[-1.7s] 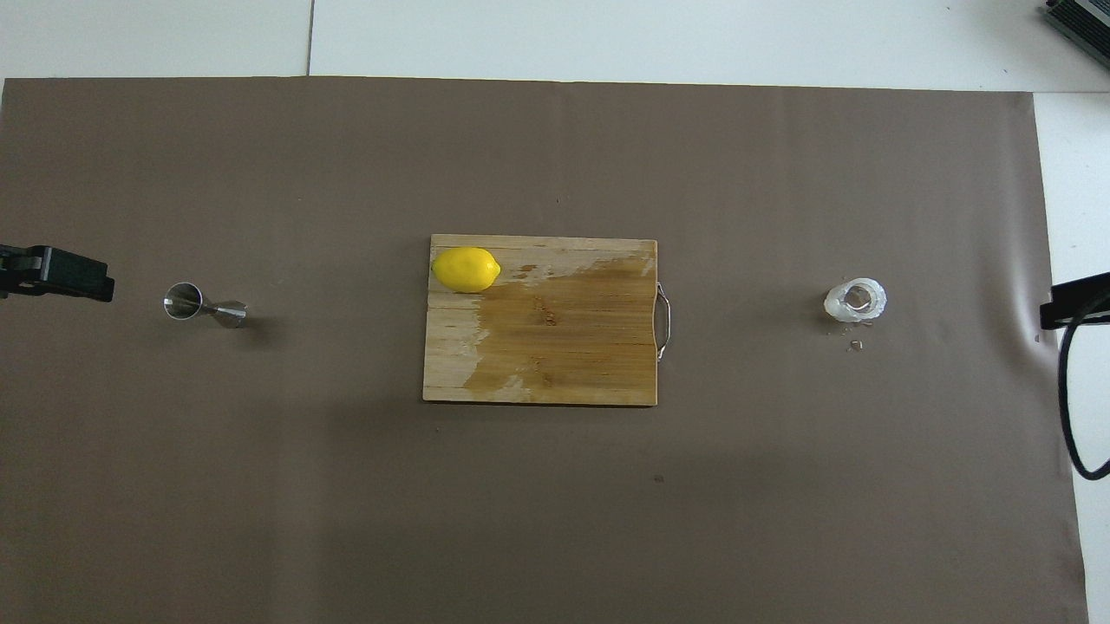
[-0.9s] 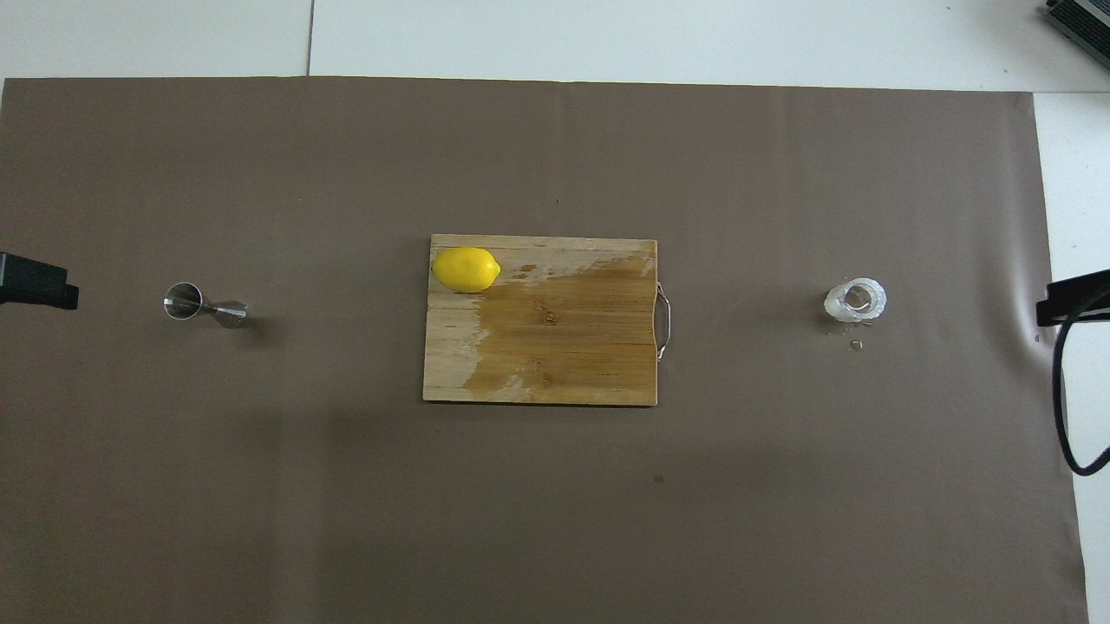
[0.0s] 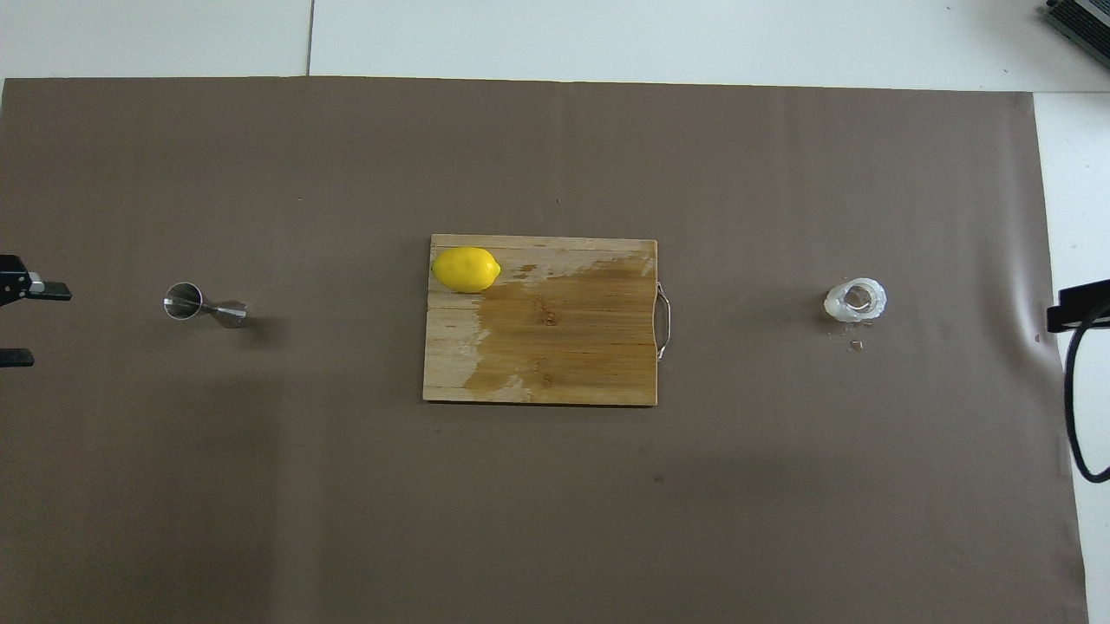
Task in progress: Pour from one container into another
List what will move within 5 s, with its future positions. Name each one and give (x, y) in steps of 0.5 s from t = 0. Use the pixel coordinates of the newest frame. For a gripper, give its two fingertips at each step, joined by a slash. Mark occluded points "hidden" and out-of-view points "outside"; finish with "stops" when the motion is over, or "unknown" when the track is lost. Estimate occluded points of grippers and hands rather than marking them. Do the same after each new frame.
robot's left gripper: (58, 293)/(22, 355) (78, 269)/(69, 341) (88, 281)/(92, 351) (110, 297)/(126, 363) (145, 304)/(164, 367) (170, 293)/(192, 354) (173, 281)/(199, 340) (184, 276)/(210, 335) (187, 284)/(217, 338) (192, 285)/(219, 334) (197, 283)/(224, 332)
robot's right gripper: outside/(1058, 319) outside/(1050, 319) outside/(1052, 304) outside/(1040, 302) outside/(1039, 303) stops

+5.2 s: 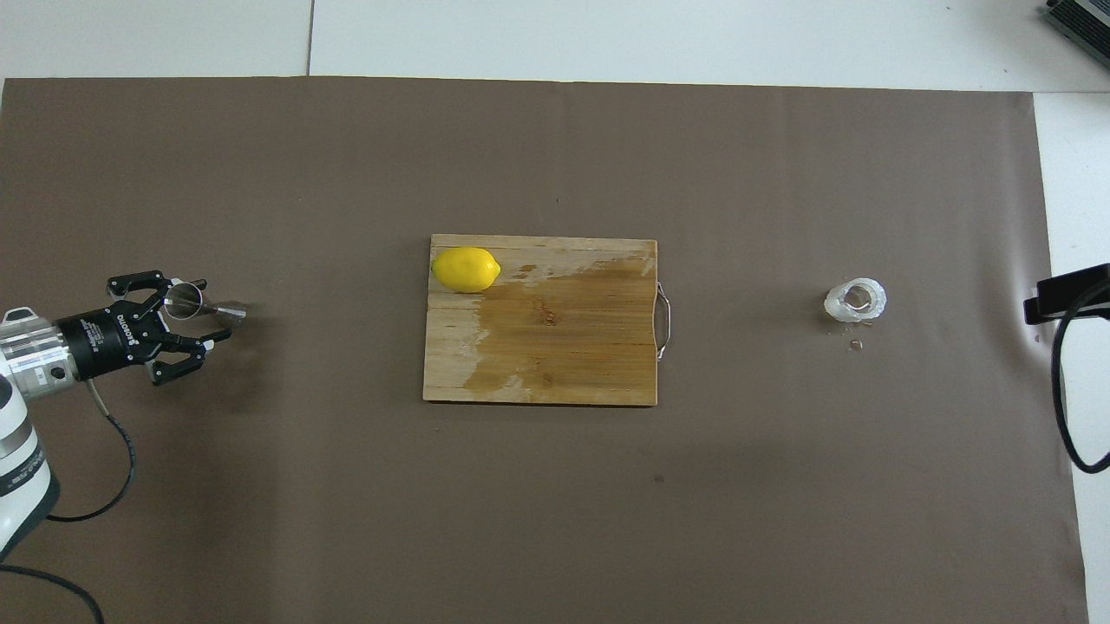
metal jigger: (205, 307) (205, 307) (204, 313) (201, 308) (236, 283) (281, 261) (352, 244) (422, 240) (500, 262) (517, 277) (529, 282)
robot's left gripper: (200, 284)/(225, 330) (205, 287)/(226, 325) (215, 298)/(223, 312) (222, 293)/(226, 301) (246, 269)/(249, 275) (308, 249)/(312, 255) (375, 232)/(378, 239) (448, 226)/(451, 232) (521, 244)/(526, 250) (534, 261)/(540, 266) (544, 267)/(549, 271)

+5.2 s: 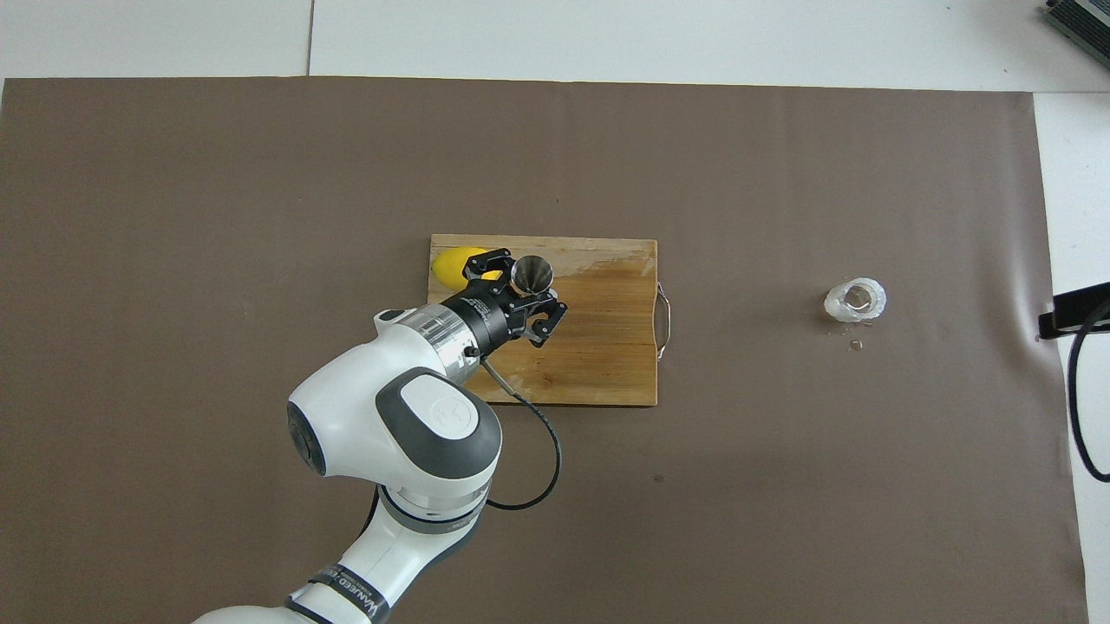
robot's left gripper: (546, 264)/(551, 269) (547, 267)/(552, 272) (548, 265)/(553, 269) (549, 262)/(554, 266) (548, 263)/(553, 266) (548, 265)/(553, 269) (547, 264)/(554, 269) (540, 259)/(560, 274) (539, 253)/(563, 273) (534, 245)/(564, 268) (530, 239)/(565, 266)

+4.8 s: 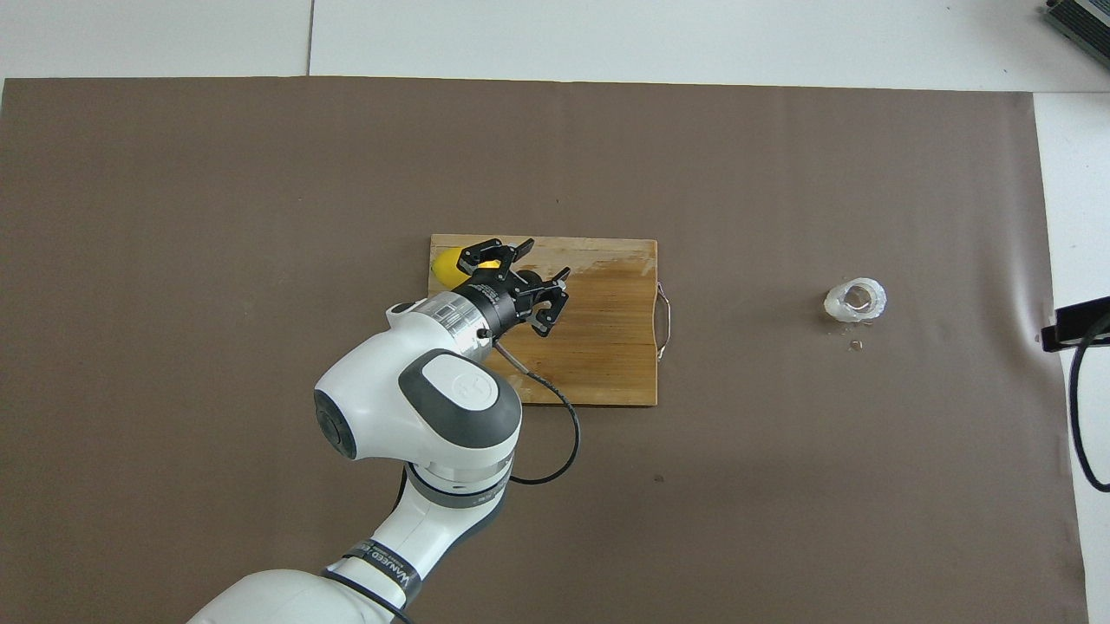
robot's left gripper: (531, 242)/(564, 267) (529, 226)/(568, 256) (498, 193)/(541, 224) (388, 118)/(435, 155) (309, 90)/(352, 131) (223, 75)/(260, 116) (201, 78)/(228, 120) (149, 82)/(160, 121) (70, 78)/(67, 113) (10, 85)/outside (43, 171)/outside
robot's right gripper: outside/(1053, 339) outside/(1053, 339) outside/(1056, 338) outside/(1056, 312) outside/(1048, 262) (1044, 231)/(994, 264) (961, 248)/(935, 303) (921, 268)/(906, 324) (900, 268)/(888, 326) (890, 257)/(877, 315) (885, 256)/(872, 313)

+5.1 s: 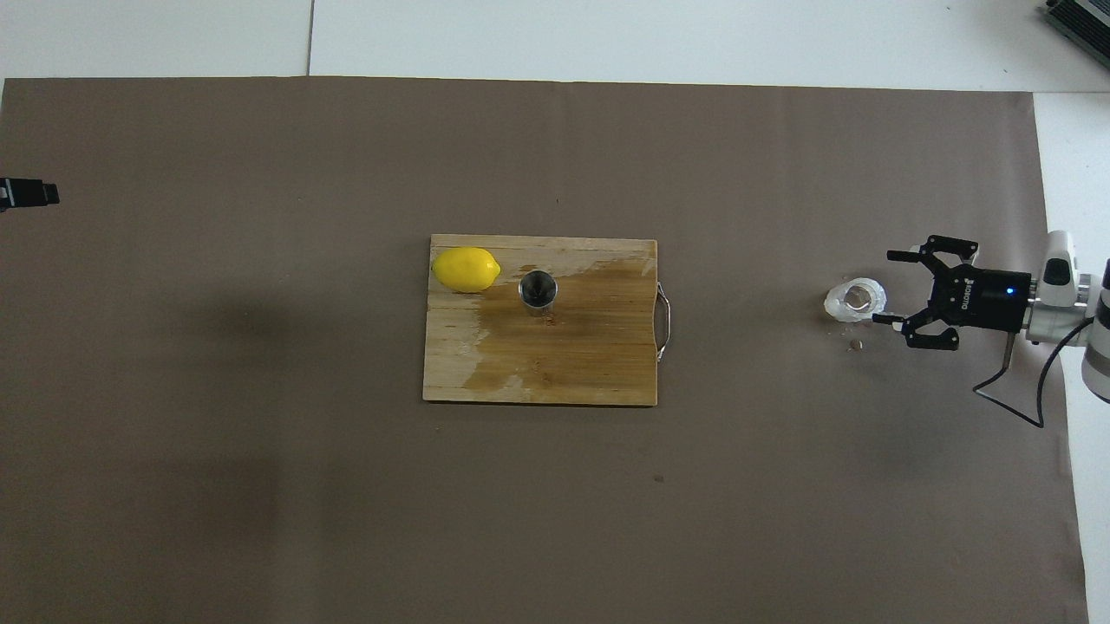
robot's left gripper: (46, 190)/outside (32, 226)/outside (88, 241)/(29, 240) (84, 250)/(7, 250) (114, 253)/(41, 254) (126, 246)/(34, 245) (132, 252)/(35, 252) stops
robot's right gripper: (884, 255)/(871, 313) (869, 252)/(856, 309) (870, 250)/(856, 306) (867, 250)/(854, 306) (871, 245)/(858, 302) (867, 265)/(853, 320) (861, 264)/(848, 319) (854, 264)/(842, 319) (851, 271)/(840, 326) (856, 270)/(844, 324) (849, 278)/(841, 315)

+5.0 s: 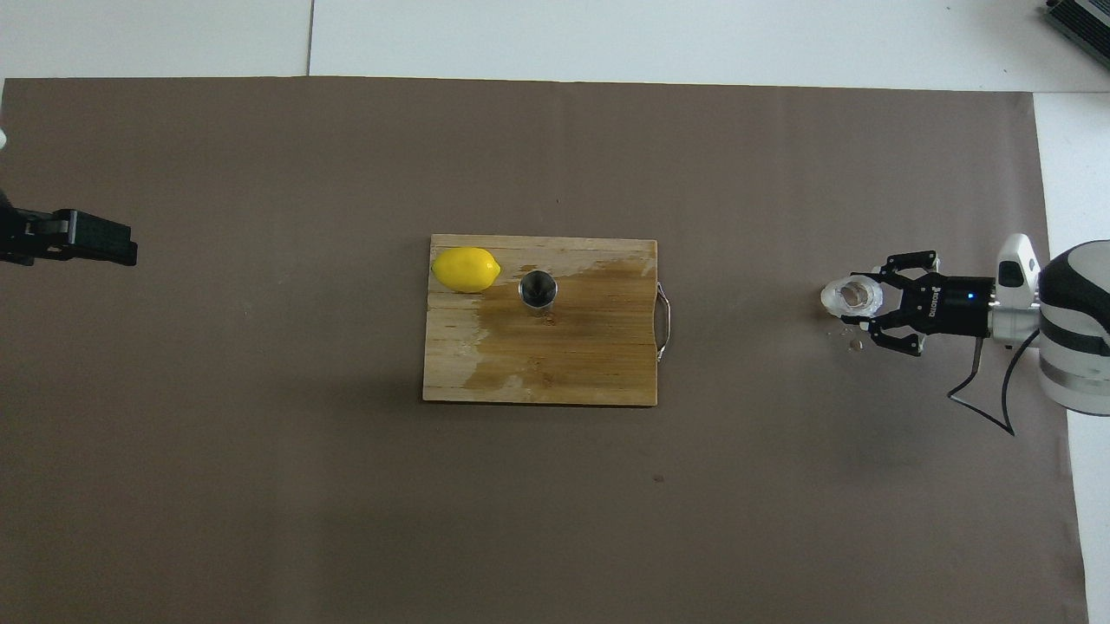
small clear glass: (852, 298) (855, 293) (851, 276) (820, 260) (755, 272) (689, 280) (640, 284) (604, 281) (590, 277) (575, 281) (571, 286)
robot's right gripper: (850, 276)/(842, 317) (852, 274)/(845, 304) (849, 257)/(841, 289) (819, 241)/(808, 275) (759, 252)/(747, 288) (684, 260)/(675, 299) (642, 264)/(631, 303) (610, 263)/(597, 301) (599, 261)/(585, 297) (585, 264)/(573, 300) (582, 268)/(570, 305)

